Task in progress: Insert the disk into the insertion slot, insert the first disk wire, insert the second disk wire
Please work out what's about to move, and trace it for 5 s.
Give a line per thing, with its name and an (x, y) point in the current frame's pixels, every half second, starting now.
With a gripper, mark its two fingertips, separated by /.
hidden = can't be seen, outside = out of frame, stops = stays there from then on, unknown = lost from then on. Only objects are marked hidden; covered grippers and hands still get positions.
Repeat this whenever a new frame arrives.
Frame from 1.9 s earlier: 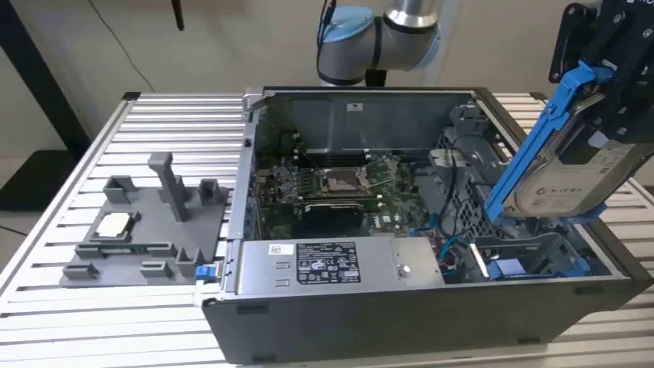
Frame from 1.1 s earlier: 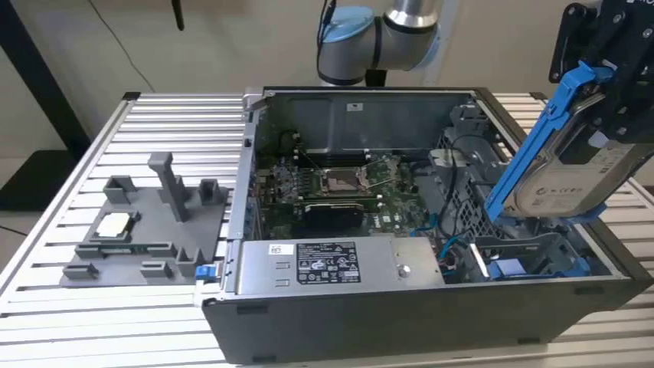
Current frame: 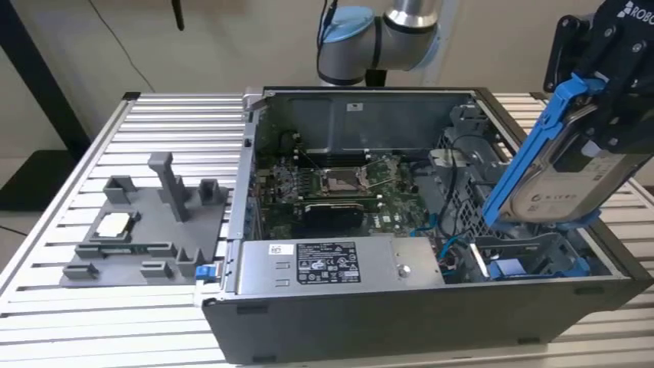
hard disk in blue caddy: (571, 162) (568, 165) (567, 168) (565, 170) (564, 172) (563, 173) (562, 176) (560, 179) (558, 183) (556, 188) (553, 193)
gripper: (549, 151)/(564, 168) (546, 156)/(561, 173) (544, 158)/(559, 175) (543, 160)/(558, 178) (542, 161)/(557, 178) (541, 163)/(556, 180) (539, 166)/(554, 183) (538, 169)/(553, 186) (537, 174)/(551, 192) (534, 178)/(548, 195) (536, 182)/(549, 200)

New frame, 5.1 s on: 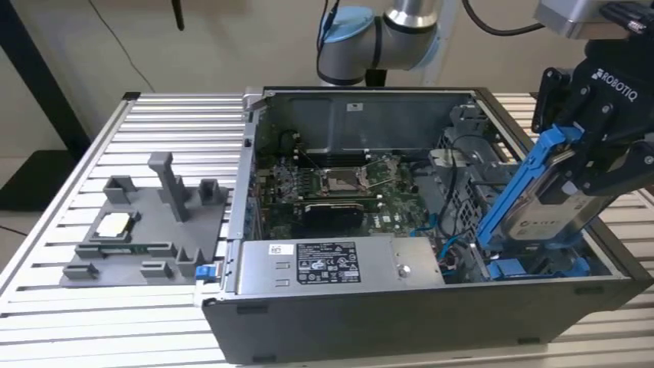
hard disk in blue caddy: (553, 194) (550, 199) (548, 203) (546, 207) (543, 212) (535, 228) (522, 260) stops
gripper: (536, 184)/(549, 201) (533, 190)/(546, 207) (535, 193)/(547, 210) (535, 197)/(547, 214) (531, 203)/(543, 220) (527, 208)/(538, 226) (526, 209)/(538, 227) (524, 203)/(543, 230) (528, 195)/(548, 223) (526, 188)/(545, 215) (520, 183)/(537, 209)

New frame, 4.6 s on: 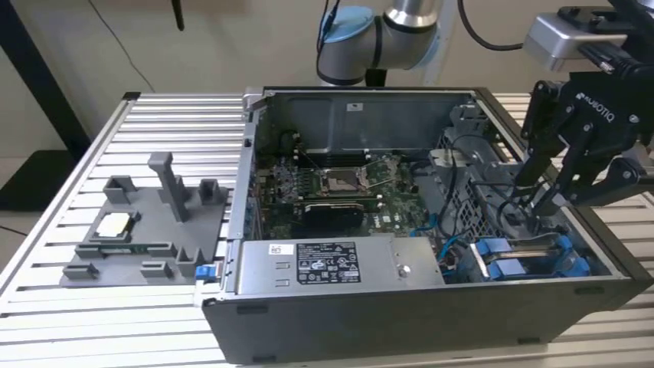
gripper: (524, 186)/(543, 213) (519, 182)/(537, 209) (518, 180)/(535, 207) (519, 180)/(537, 206) (519, 180)/(537, 207) (520, 180)/(538, 207) (519, 180)/(536, 206) (518, 179)/(535, 206) stops

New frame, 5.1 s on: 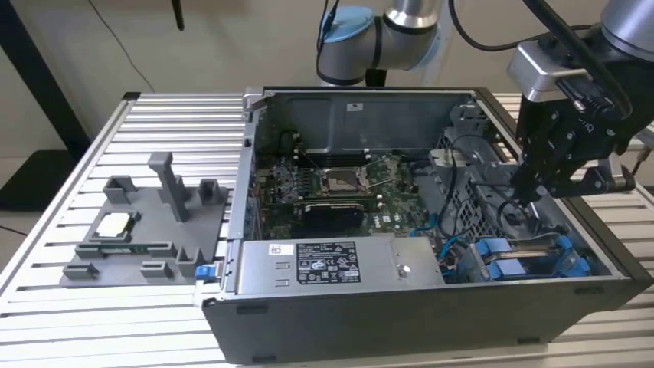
gripper: (517, 181)/(529, 201) (521, 188)/(525, 195) (521, 188)/(525, 195) (521, 188)/(525, 195) (521, 188)/(525, 195) (523, 190)/(527, 197) (527, 193)/(531, 200) (531, 198)/(535, 204) (531, 198)/(536, 205) (532, 199)/(536, 206) (534, 205)/(539, 212)

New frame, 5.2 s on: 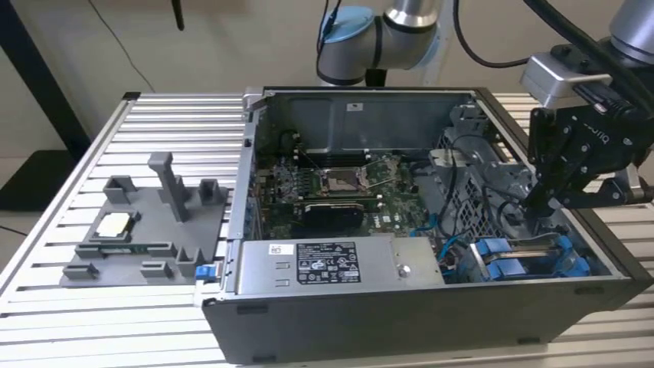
gripper: (534, 207)/(539, 213) (534, 207)/(539, 214) (534, 207)/(539, 214) (534, 208)/(539, 214) (535, 211)/(540, 218) (538, 214)/(543, 221) (538, 218)/(543, 225) (540, 221)/(545, 228) (540, 224)/(545, 230) (543, 226)/(548, 233) (542, 229)/(547, 236)

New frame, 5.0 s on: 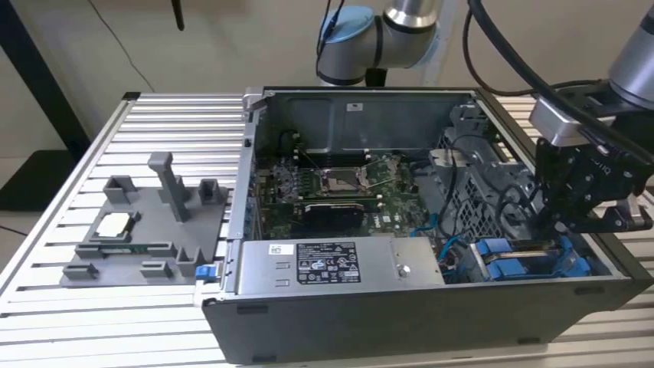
gripper: (542, 229)/(547, 236) (541, 231)/(546, 237) (541, 231)/(545, 238) (541, 232)/(546, 239) (541, 234)/(545, 240) (537, 235)/(544, 247) (535, 233)/(545, 249) (539, 227)/(550, 243) (547, 216)/(558, 233) (553, 207)/(565, 224) (555, 205)/(567, 222)

